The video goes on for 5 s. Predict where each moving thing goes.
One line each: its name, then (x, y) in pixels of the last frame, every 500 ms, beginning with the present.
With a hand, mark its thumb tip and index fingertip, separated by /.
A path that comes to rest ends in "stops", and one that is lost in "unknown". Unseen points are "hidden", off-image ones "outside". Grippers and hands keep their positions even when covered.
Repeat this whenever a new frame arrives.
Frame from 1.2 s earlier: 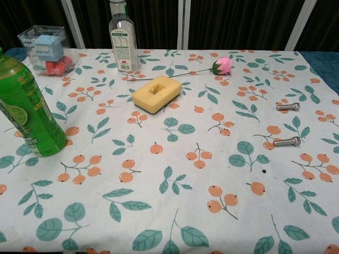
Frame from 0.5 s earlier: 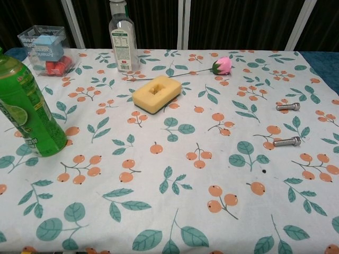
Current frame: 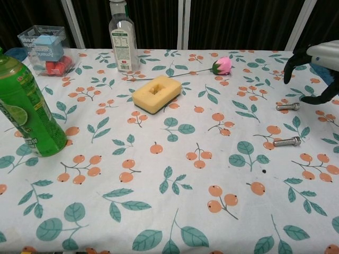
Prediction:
silver metal bolt: (288, 107) (288, 107) (288, 107) (289, 106) (278, 101) (260, 101) (252, 102) stops
five-fingered robot hand: (302, 99)/(286, 82) (286, 110)/(274, 98) (283, 112)/(276, 104) (282, 111)/(278, 106) (279, 103)/(273, 100) (266, 97)/(260, 93) (257, 99)/(250, 95) (265, 92)/(252, 79) (288, 100)/(270, 80) (289, 135)/(275, 124) (281, 146)/(271, 138)

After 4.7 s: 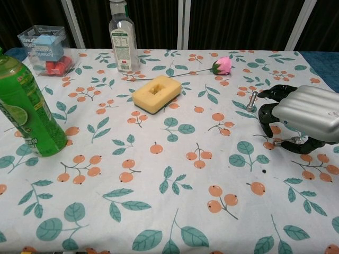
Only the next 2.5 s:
silver metal bolt: (287, 142) (285, 141) (284, 139) (275, 141) (268, 142) (270, 141)
five-fingered robot hand: (282, 144)/(270, 136) (281, 146)/(272, 140) (282, 147)/(274, 142) (276, 145)/(268, 140) (271, 142)/(264, 136) (276, 138)/(268, 133)

